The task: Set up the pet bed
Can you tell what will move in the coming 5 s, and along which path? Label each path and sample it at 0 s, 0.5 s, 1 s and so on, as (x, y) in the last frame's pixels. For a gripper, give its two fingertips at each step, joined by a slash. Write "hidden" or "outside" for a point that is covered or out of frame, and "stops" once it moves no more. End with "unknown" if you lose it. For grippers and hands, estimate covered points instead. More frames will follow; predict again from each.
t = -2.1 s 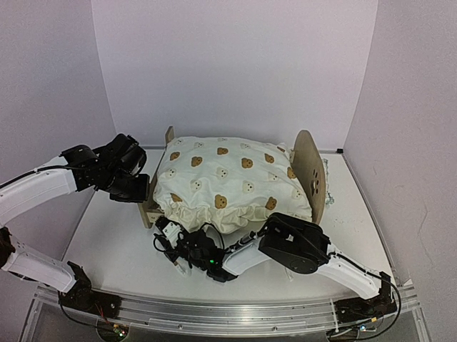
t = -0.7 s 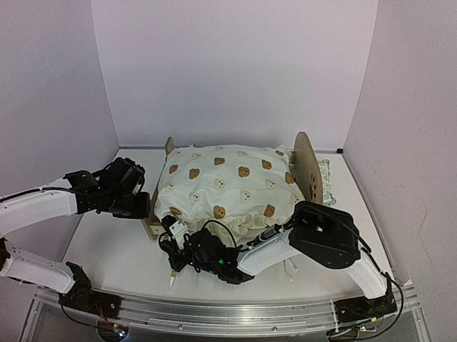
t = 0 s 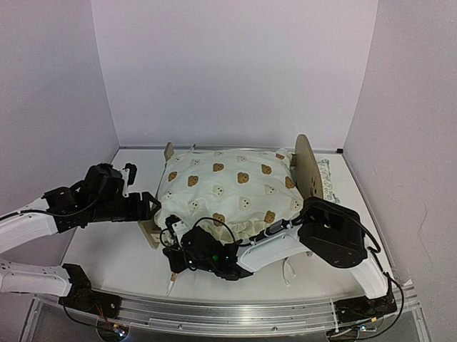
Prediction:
wooden pet bed frame: (236, 199) (238, 195) (243, 186) (247, 183) (246, 183) (245, 184) (244, 185) (243, 187) (245, 188) (241, 189) (240, 189)
bear-print cushion with ties: (228, 196) (231, 190) (238, 179) (242, 176) (241, 177) (241, 179) (240, 180) (238, 184) (241, 185) (235, 187) (235, 187)
small patterned pillow: (317, 182) (319, 181) (325, 179) (328, 177) stops
robot's left gripper: (139, 208)/(160, 206) (138, 221)/(153, 218) (147, 232)/(158, 231) (162, 236)/(174, 236) (170, 235)/(180, 238) (179, 233)/(182, 234) (176, 235)/(176, 235) (167, 248)/(167, 248) (171, 249)/(171, 249) (168, 245)/(168, 245) (174, 252)/(174, 252)
robot's right gripper: (166, 250)/(166, 250) (166, 245)/(166, 245) (178, 221)/(178, 221) (175, 227)/(175, 227) (173, 225)/(173, 225) (173, 227)/(173, 228) (168, 227)/(180, 231) (183, 249)/(192, 251) (181, 249)/(192, 249) (178, 246)/(191, 245) (190, 250)/(204, 249)

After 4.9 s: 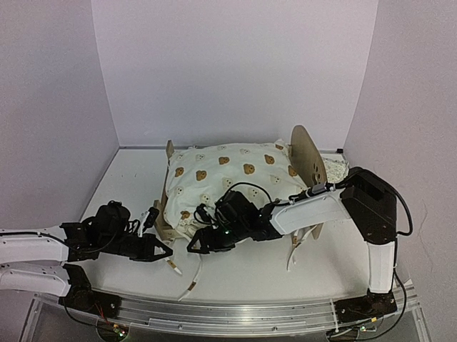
robot's left gripper: (171, 253)/(171, 253) (173, 259)/(179, 259) (163, 264)/(174, 262) (158, 269)/(168, 268) (164, 278)/(176, 279) (178, 279)/(187, 280) (180, 279)/(180, 279) (167, 271)/(167, 271) (181, 277)/(181, 277) (184, 277)/(194, 278) (160, 267)/(175, 268)
robot's right gripper: (189, 250)/(203, 249) (192, 260)/(205, 258) (189, 268)/(198, 264) (192, 271)/(202, 265) (204, 285)/(211, 279) (200, 285)/(207, 281) (198, 285)/(205, 281) (174, 282)/(180, 278) (196, 279)/(205, 273) (209, 272)/(218, 266) (186, 282)/(200, 274)

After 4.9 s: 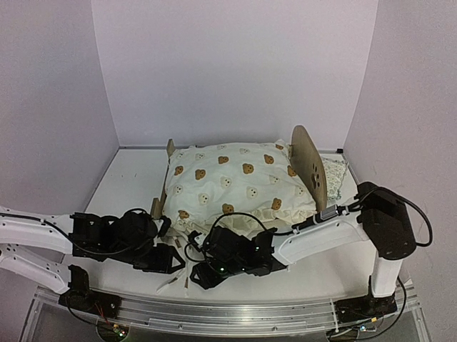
robot's left gripper: (169, 265)/(184, 265) (146, 275)/(161, 277) (149, 281)/(163, 285) (158, 286)/(164, 289) (157, 273)/(157, 273) (159, 268)/(159, 268) (163, 266)/(163, 266) (163, 267)/(163, 267) stops
robot's right gripper: (192, 279)/(205, 271) (179, 285)/(190, 279) (188, 280)/(188, 280) (192, 279)/(192, 279) (198, 278)/(198, 278) (196, 277)/(205, 271) (192, 249)/(205, 243) (191, 252)/(202, 246) (190, 247)/(199, 243) (191, 243)/(198, 241) (195, 247)/(195, 247)

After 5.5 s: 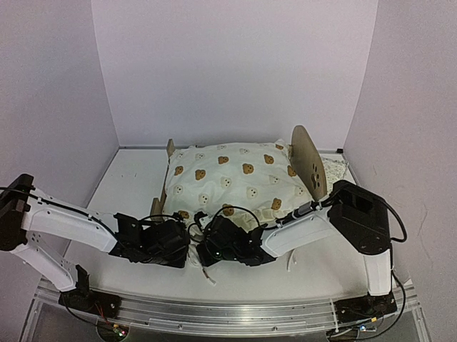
robot's left gripper: (181, 255)/(181, 255) (187, 247)/(187, 247) (196, 241)/(197, 241) (200, 241)/(200, 241) (201, 241)/(201, 241) (201, 241)/(201, 241) (202, 241)/(202, 241) (201, 242)/(201, 242) (199, 243)/(199, 243) stops
robot's right gripper: (199, 249)/(199, 249) (201, 249)/(201, 249) (194, 254)/(199, 251) (213, 250)/(219, 246) (218, 243)/(221, 241) (209, 243)/(212, 241) (205, 244)/(212, 240) (204, 243)/(210, 239) (201, 245)/(210, 239) (201, 242)/(205, 238) (202, 241)/(202, 241)

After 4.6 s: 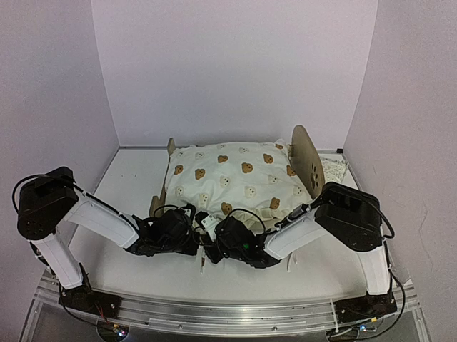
robot's left gripper: (199, 242)/(199, 242) (196, 243)/(201, 243) (190, 246)/(201, 248) (190, 260)/(198, 263) (194, 263)/(204, 267) (197, 266)/(197, 266) (183, 262)/(183, 262) (177, 261)/(177, 261) stops
robot's right gripper: (201, 242)/(204, 239) (202, 241)/(203, 241) (204, 239)/(204, 239) (206, 237)/(206, 237) (211, 240)/(211, 240) (212, 240)/(212, 240) (203, 247)/(203, 247) (193, 242)/(193, 242) (190, 251)/(190, 251) (185, 261)/(185, 261) (180, 277)/(181, 272)

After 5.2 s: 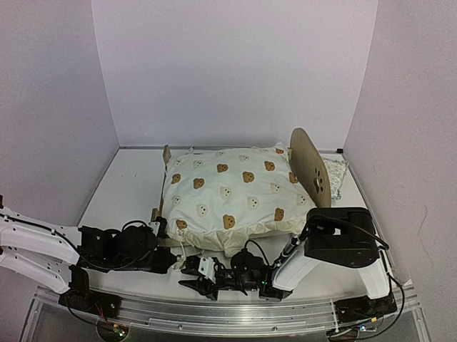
bear-print cushion with ties: (235, 196) (234, 195) (234, 194) (234, 193) (233, 193) (233, 193) (232, 192) (233, 188) (231, 186) stops
robot's left gripper: (174, 259)/(174, 259) (173, 259)/(174, 259) (173, 259)/(173, 259) (173, 259)/(173, 259) (174, 259)/(174, 259) (169, 257)/(169, 257) (155, 256)/(155, 256) (147, 252)/(147, 252) (125, 227)/(125, 227) (129, 231)/(130, 230) (130, 238)/(148, 231)
robot's right gripper: (180, 281)/(182, 271) (195, 260)/(204, 248) (208, 255)/(220, 248) (198, 253)/(210, 249) (197, 248)/(202, 247) (197, 251)/(197, 251) (193, 238)/(193, 238) (207, 214)/(208, 214) (207, 212)/(207, 212) (208, 206)/(209, 206) (200, 217)/(201, 217)

